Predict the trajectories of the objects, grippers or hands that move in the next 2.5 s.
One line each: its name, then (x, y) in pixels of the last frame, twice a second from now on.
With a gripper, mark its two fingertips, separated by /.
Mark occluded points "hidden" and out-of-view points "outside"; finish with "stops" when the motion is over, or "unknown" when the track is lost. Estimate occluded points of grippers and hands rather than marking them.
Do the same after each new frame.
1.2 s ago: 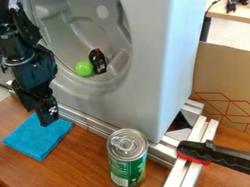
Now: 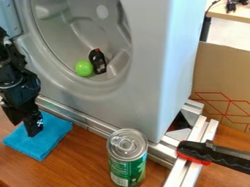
blue cloth: (38, 135) (38, 135) (38, 135) (37, 138) (32, 156) (28, 174)
black gripper: (16, 125)/(32, 136) (19, 126)/(36, 135) (25, 128)/(41, 136) (26, 134)/(44, 142) (18, 155)/(38, 161) (11, 173)/(32, 180)

